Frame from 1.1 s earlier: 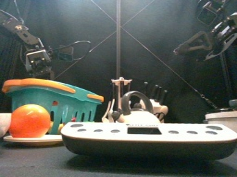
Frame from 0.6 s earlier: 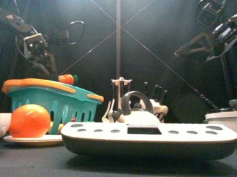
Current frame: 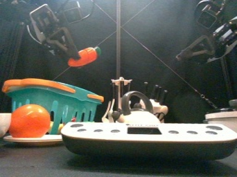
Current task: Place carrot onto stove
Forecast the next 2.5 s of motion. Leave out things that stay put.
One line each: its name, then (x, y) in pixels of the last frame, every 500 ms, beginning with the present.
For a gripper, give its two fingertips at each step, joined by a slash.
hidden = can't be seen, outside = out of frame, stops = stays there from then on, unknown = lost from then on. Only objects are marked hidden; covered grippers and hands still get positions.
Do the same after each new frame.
orange toy carrot: (84, 57) (114, 76) (131, 86) (139, 95) (139, 102) (140, 110)
left gripper: (78, 59)/(79, 59) (106, 81)/(107, 79) (120, 93)/(124, 90) (125, 101)/(131, 98) (124, 107)/(132, 104) (123, 112)/(132, 110)
right gripper: (176, 57)/(178, 60) (180, 64)/(181, 67) (181, 68)/(183, 70) (183, 70)/(185, 73) (183, 71)/(186, 74) (184, 73)/(186, 75)

